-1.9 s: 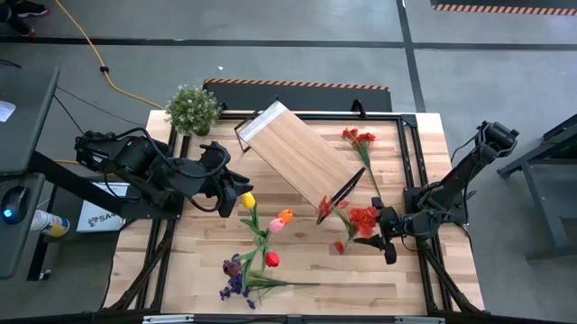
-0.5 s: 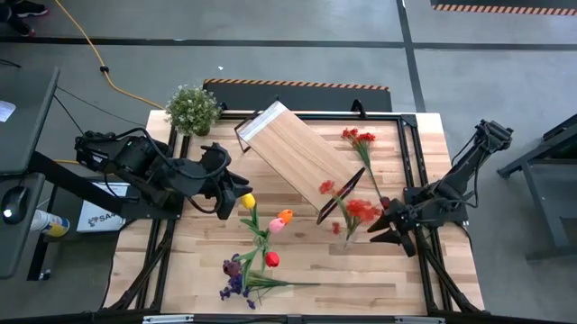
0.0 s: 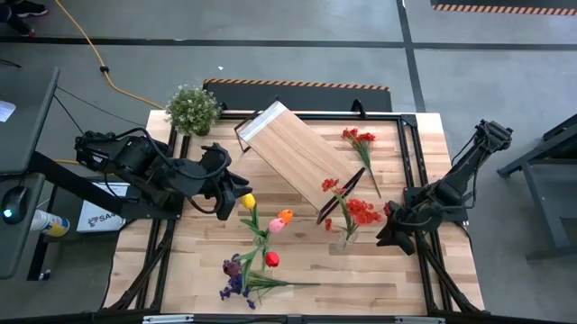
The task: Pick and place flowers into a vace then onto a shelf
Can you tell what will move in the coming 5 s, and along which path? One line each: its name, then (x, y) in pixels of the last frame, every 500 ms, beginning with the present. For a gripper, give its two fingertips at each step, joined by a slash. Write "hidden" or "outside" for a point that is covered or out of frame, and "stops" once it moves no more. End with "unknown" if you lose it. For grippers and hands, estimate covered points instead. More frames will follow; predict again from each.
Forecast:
robot's right gripper: (377, 245)/(376, 239) (375, 226)/(377, 221) (378, 208)/(379, 204) (403, 148)/(403, 144) (434, 110)/(434, 103) (437, 115)/(437, 106) (431, 103)/(436, 97) (428, 103)/(433, 97) (431, 98)/(437, 91) (440, 84)/(449, 75) (445, 72)/(458, 65)

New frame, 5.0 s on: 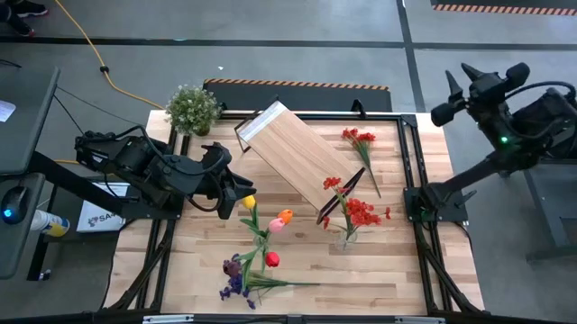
robot's right gripper: (445, 72)/(458, 65) (453, 62)/(467, 56) (443, 56)/(456, 50) (422, 68)/(432, 62) (414, 86)/(423, 80) (401, 111)/(408, 106) (387, 133)/(393, 129) (380, 150)/(385, 147) (372, 161)/(377, 158) (369, 158)/(375, 155) (361, 160)/(367, 157)

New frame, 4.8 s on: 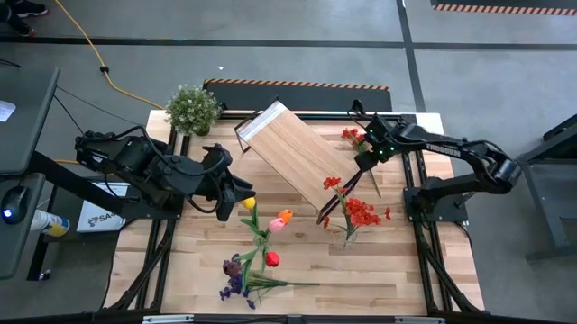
red flower bunch: (362, 151) (362, 151) (362, 150) (363, 145) (366, 135) (370, 125) (388, 94) (411, 63) (426, 77) (474, 127) (526, 163)
robot's right gripper: (365, 159)/(371, 156) (361, 161)/(367, 158) (361, 160)/(367, 158) (362, 157)/(363, 156) (363, 152)/(363, 152) (369, 138)/(369, 138) (382, 112)/(382, 112) (401, 90)/(401, 90) (418, 110)/(418, 110) (459, 155)/(459, 155) (493, 187)/(493, 187)

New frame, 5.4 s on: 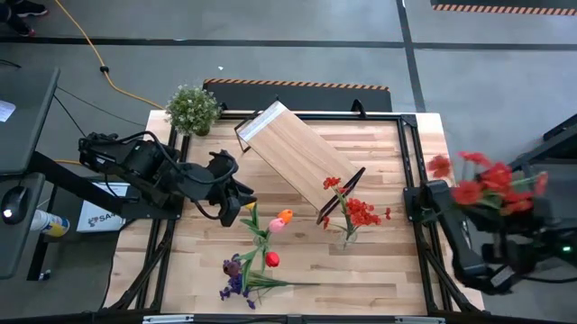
red flower bunch: (483, 189) (460, 193) (463, 189) (481, 181) (479, 161) (454, 138) (437, 130) (429, 136) (423, 139) (418, 143) (402, 166)
robot's right gripper: (460, 202)/(460, 202) (441, 205)/(441, 205) (440, 210)/(440, 210) (461, 211)/(461, 211) (450, 181)/(450, 181) (431, 160)/(431, 160) (427, 153)/(427, 153) (427, 165)/(427, 165) (428, 176)/(428, 176) (417, 170)/(417, 170) (404, 184)/(404, 184)

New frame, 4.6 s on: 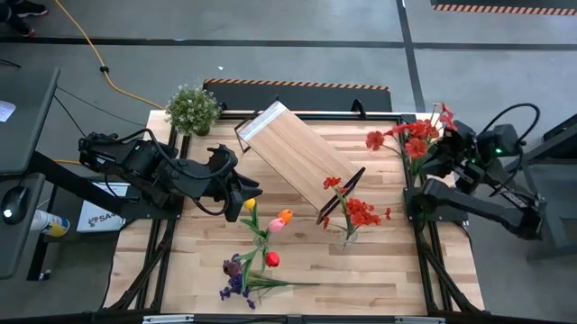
red flower bunch: (417, 143) (399, 172) (381, 200) (362, 222) (349, 222) (337, 218) (327, 215) (328, 211) (329, 210) (329, 213) (329, 217)
robot's right gripper: (415, 170)/(415, 170) (401, 189)/(401, 189) (381, 215)/(381, 215) (365, 233)/(365, 233) (355, 229)/(355, 229) (351, 224)/(351, 224) (342, 224)/(342, 224) (341, 221)/(341, 221) stops

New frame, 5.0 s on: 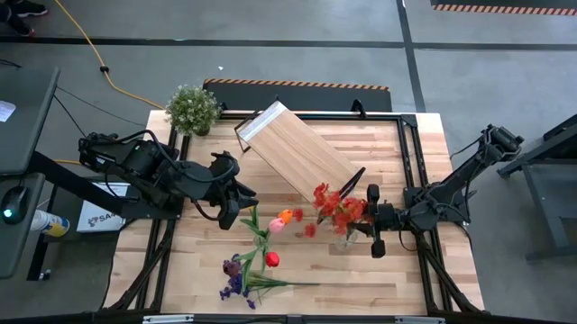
red flower bunch: (329, 217) (333, 230) (336, 240) stops
robot's left gripper: (255, 194)/(259, 203) (255, 194)/(259, 203) (255, 194)/(259, 203) (252, 208)/(255, 216) (239, 253)/(238, 261) (221, 299)/(218, 310) (226, 309)/(224, 320) (217, 318)/outside outside outside outside
robot's right gripper: (341, 223)/(341, 219) (344, 228)/(343, 219) (355, 224)/(353, 213) (374, 216)/(370, 205) (378, 216)/(374, 205) (393, 223)/(386, 212) (421, 262)/(411, 254) (424, 319)/(415, 311) outside outside outside

